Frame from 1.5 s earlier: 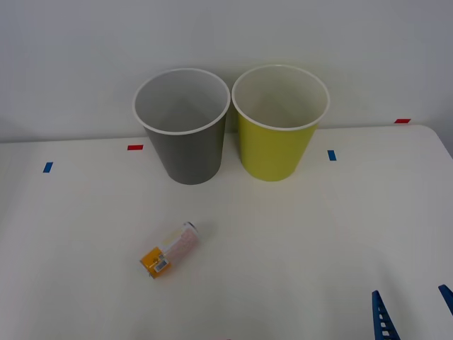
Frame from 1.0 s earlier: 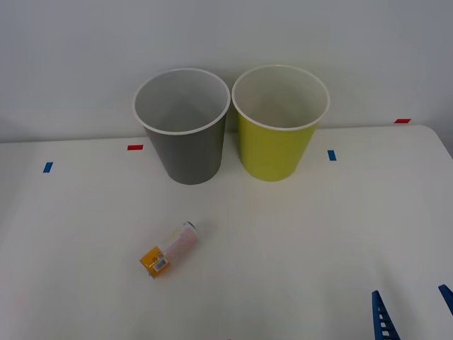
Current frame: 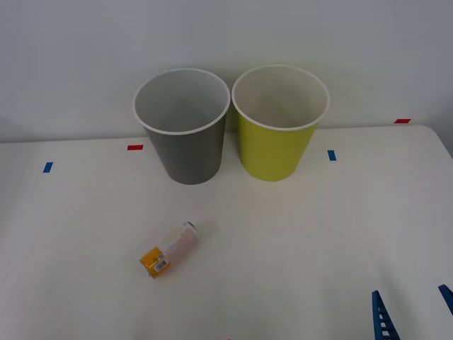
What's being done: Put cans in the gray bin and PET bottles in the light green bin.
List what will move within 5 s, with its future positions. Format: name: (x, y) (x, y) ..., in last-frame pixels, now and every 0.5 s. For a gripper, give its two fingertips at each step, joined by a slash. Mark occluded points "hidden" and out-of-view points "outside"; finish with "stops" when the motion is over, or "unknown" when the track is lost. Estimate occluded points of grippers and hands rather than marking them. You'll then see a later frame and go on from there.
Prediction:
robot's left gripper: outside outside outside outside outside outside outside outside outside/(16, 333) (94, 302)/(45, 280) (115, 281)/(70, 255)

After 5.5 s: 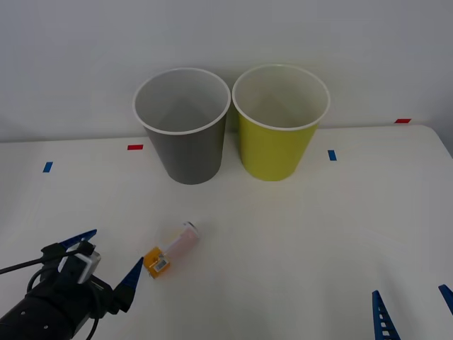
robot's left gripper: (139, 260)/(96, 234) (156, 250)/(115, 222) (169, 244)/(127, 218) (163, 238)/(120, 213) (146, 234)/(103, 209) (141, 244)/(102, 213) (139, 252)/(108, 213) (158, 259)/(130, 219) (166, 262)/(137, 224) (180, 256)/(150, 221) (187, 257)/(158, 222)

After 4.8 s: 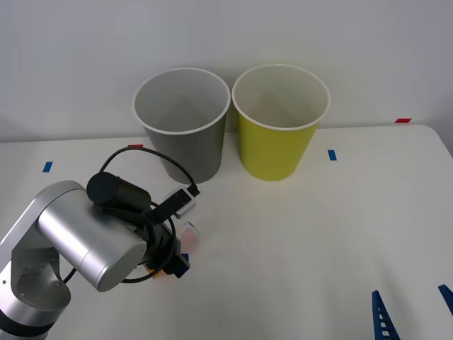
pink and orange can: (170, 249) (170, 249) (170, 249) (170, 249) (170, 249) (169, 248) (172, 246) (178, 237) (175, 214) (151, 175) (120, 133)
robot's left gripper: (184, 255)/(155, 220) (190, 256)/(161, 222) (195, 260)/(166, 228) (196, 259)/(166, 229) (195, 259)/(165, 230) (183, 247)/(173, 238) (182, 240)/(181, 239) (186, 229)/(185, 228) (184, 204)/(183, 203) (170, 172)/(169, 171) (131, 123)/(130, 122)

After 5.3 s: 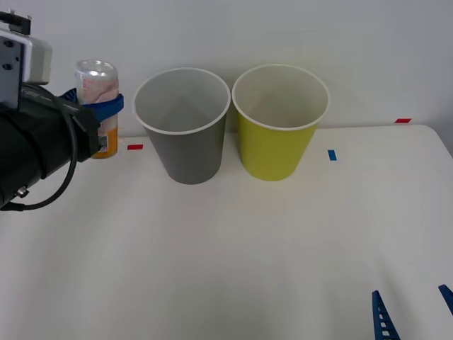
pink and orange can: (99, 109) (79, 57) (108, 46) (142, 37) (171, 29) (171, 30) hidden hidden hidden hidden hidden
robot's left gripper: (110, 95)/(109, 95) (89, 44)/(88, 44) (118, 3)/(117, 2) (164, 1)/(163, 1) (179, 13)/(178, 13) (177, 16)/(176, 16) (185, 20)/(166, 15) (202, 24)/(153, 11) (176, 43)/(122, 30) (135, 98)/(79, 87) (96, 137)/(36, 131)

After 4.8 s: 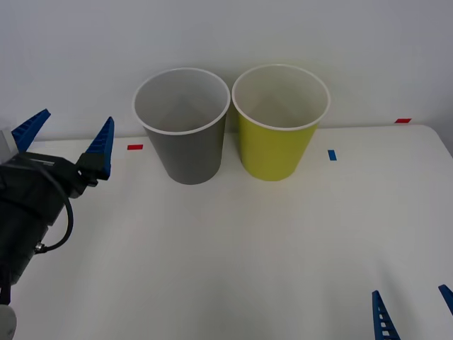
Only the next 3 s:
robot's left gripper: (110, 121)/(51, 113) (84, 163)/(21, 158) (65, 195)/outside (67, 273)/(1, 272) (76, 306)/(10, 305) (78, 310)/(12, 308) (78, 310)/(12, 308)

